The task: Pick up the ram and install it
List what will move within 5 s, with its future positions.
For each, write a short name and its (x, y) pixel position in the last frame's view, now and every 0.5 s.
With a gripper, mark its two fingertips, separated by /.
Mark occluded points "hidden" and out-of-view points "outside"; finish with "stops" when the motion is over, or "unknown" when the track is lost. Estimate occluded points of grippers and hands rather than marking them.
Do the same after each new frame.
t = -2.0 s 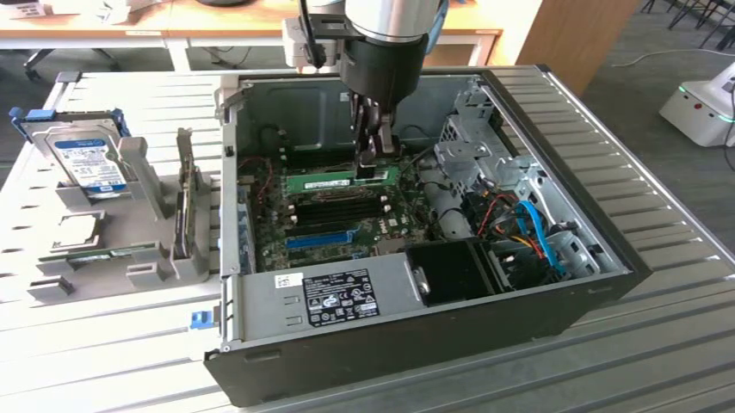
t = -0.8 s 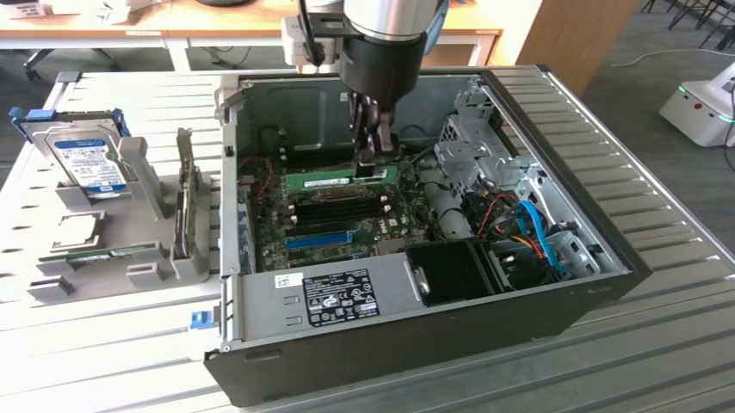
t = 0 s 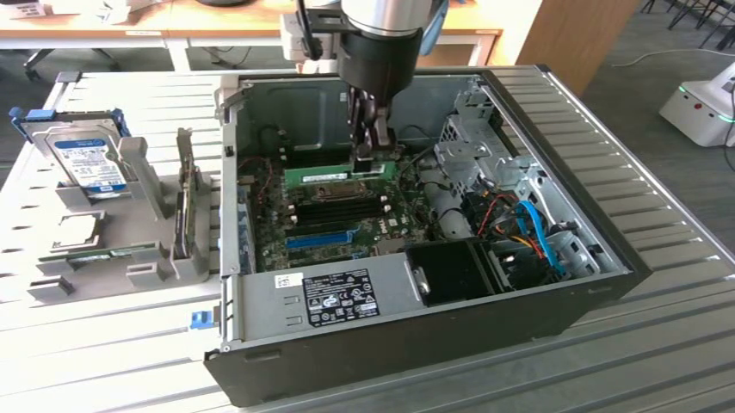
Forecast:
green RAM stick: (340, 173) (338, 169) (336, 165) (336, 163) (335, 160) (334, 157) (337, 157) (340, 157) stops
black robot gripper: (363, 171)/(362, 168) (361, 167)/(360, 164) (359, 163)/(358, 159) (358, 160)/(357, 157) (357, 158)/(356, 154) (356, 155)/(355, 151) (359, 154)/(358, 151) (362, 154)/(361, 150) stops

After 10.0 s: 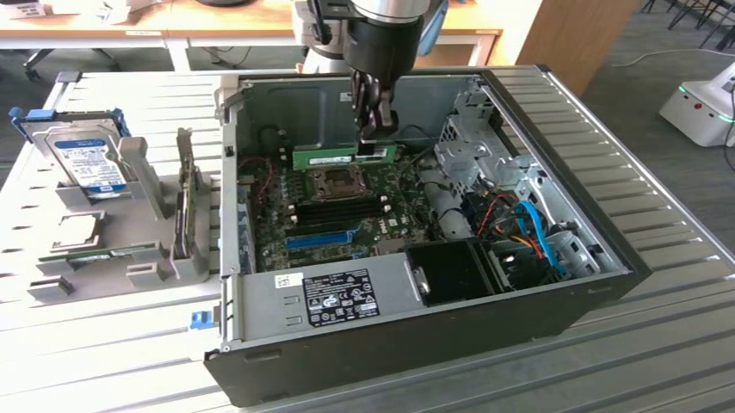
green RAM stick: (343, 157) (343, 160) (343, 162) (343, 164) (343, 167) (343, 169) (342, 171) (342, 173) (342, 175) stops
black robot gripper: (366, 154)/(365, 150) (366, 156)/(364, 153) (365, 159)/(364, 155) (365, 162)/(364, 158) (365, 164)/(364, 161) (364, 167)/(363, 163) (364, 169)/(363, 166) (364, 171)/(363, 167) stops

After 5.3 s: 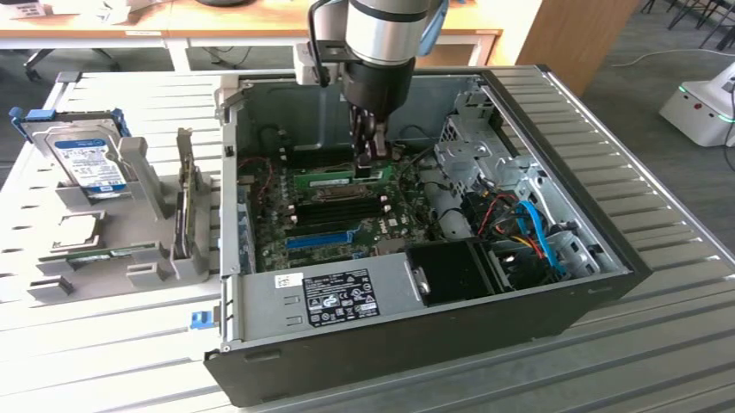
green RAM stick: (341, 180) (341, 181) (341, 183) (341, 185) (341, 188) (341, 189) (341, 191) (341, 193) stops
black robot gripper: (363, 177)/(362, 173) (363, 179)/(362, 175) (362, 180)/(361, 177) (362, 183)/(361, 179) (362, 184)/(361, 181) (362, 186)/(361, 183) (362, 189)/(360, 185) (361, 190)/(359, 187) stops

